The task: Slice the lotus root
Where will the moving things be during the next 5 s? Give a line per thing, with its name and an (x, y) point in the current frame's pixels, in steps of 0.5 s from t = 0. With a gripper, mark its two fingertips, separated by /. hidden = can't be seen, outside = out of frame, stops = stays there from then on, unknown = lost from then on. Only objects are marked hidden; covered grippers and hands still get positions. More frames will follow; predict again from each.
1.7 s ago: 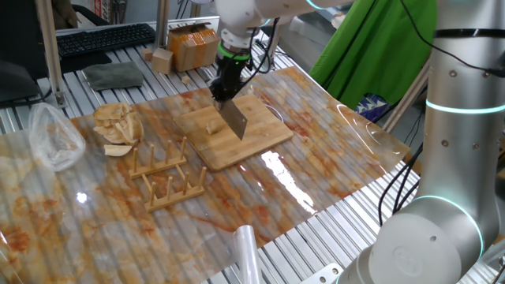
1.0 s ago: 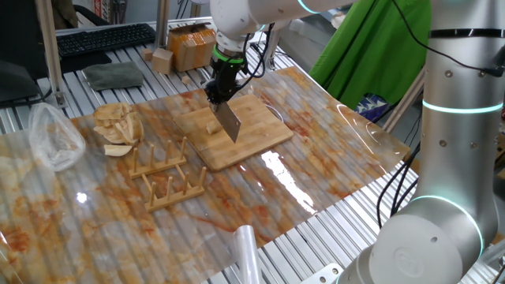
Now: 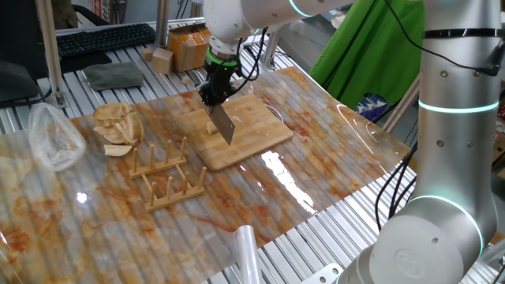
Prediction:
steel cleaver: (218, 115) (217, 116) (217, 116) (217, 119) (216, 122) (216, 124) (215, 125) (216, 126) (215, 128) (215, 126) (219, 120)
gripper: (209, 112)/(210, 112) (210, 112)/(210, 112) (210, 112)/(210, 112) (209, 112)/(210, 112) (208, 115)/(208, 115) (207, 119)/(207, 119) (207, 119)/(207, 119) (207, 120)/(208, 120) (207, 123)/(207, 123) (208, 123)/(208, 123) (210, 116)/(210, 116)

